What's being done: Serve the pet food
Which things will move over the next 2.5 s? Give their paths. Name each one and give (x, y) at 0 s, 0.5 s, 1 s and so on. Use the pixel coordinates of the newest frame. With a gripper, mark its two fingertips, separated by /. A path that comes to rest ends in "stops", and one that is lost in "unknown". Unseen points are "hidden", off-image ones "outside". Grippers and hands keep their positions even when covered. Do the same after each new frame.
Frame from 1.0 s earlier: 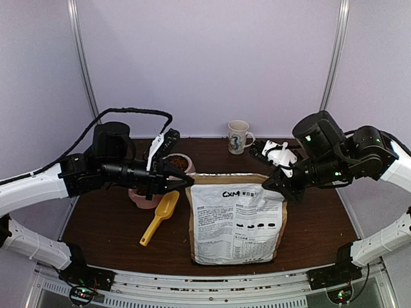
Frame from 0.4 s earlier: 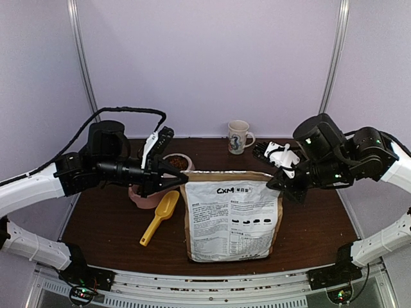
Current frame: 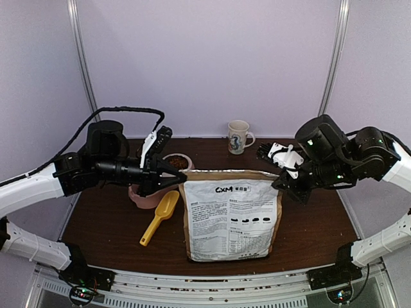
robot's left gripper: (184, 176)/(184, 176) (183, 175)/(183, 176) (178, 162)/(182, 175) (173, 119)/(185, 132) (118, 144)/(135, 142) (70, 182)/(91, 175)
robot's right gripper: (275, 185)/(275, 184) (280, 185)/(281, 183) (281, 191)/(289, 175) (266, 160)/(285, 140) (297, 152)/(320, 157) (321, 165)/(341, 173)

